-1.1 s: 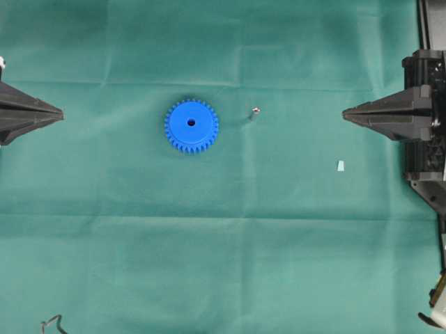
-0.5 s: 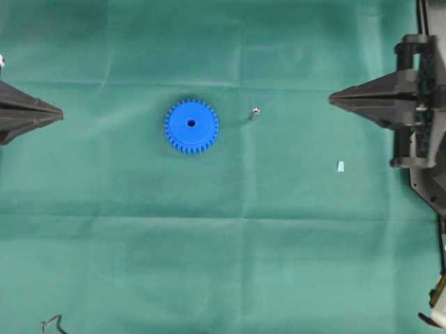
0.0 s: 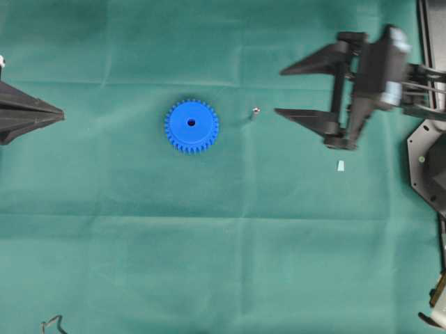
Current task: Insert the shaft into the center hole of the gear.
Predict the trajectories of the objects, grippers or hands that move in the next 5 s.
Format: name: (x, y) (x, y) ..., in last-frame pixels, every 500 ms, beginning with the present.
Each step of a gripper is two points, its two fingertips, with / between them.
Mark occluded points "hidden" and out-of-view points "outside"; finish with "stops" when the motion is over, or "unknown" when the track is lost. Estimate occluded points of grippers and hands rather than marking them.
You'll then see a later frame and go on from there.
small metal shaft: (254, 114) (254, 114) (254, 114) (255, 112) (256, 105) (249, 98) (226, 103) (206, 108) (185, 113) stops
right gripper: (280, 73)/(275, 110) (269, 83)/(264, 113) (257, 93)/(254, 115) (251, 104)/(250, 112) (250, 97)/(250, 107) (242, 91)/(241, 101) (219, 96)/(218, 106) (199, 101)/(198, 111) (179, 106)/(179, 116) stops

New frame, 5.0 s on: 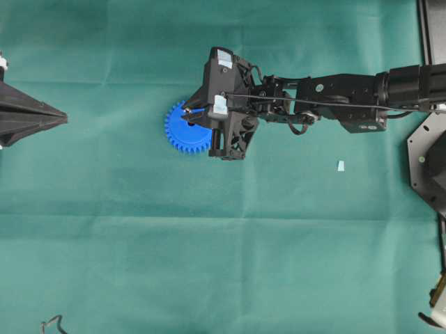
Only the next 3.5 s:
small metal shaft: (188, 114) (190, 117) (192, 120) (192, 121) stops
right gripper: (182, 107)/(181, 117) (184, 110)/(183, 120) (186, 113)/(185, 123) (186, 115)/(185, 124) (185, 116)/(184, 125) (185, 114)/(184, 127) (189, 101)/(186, 135) (196, 80)/(192, 120)

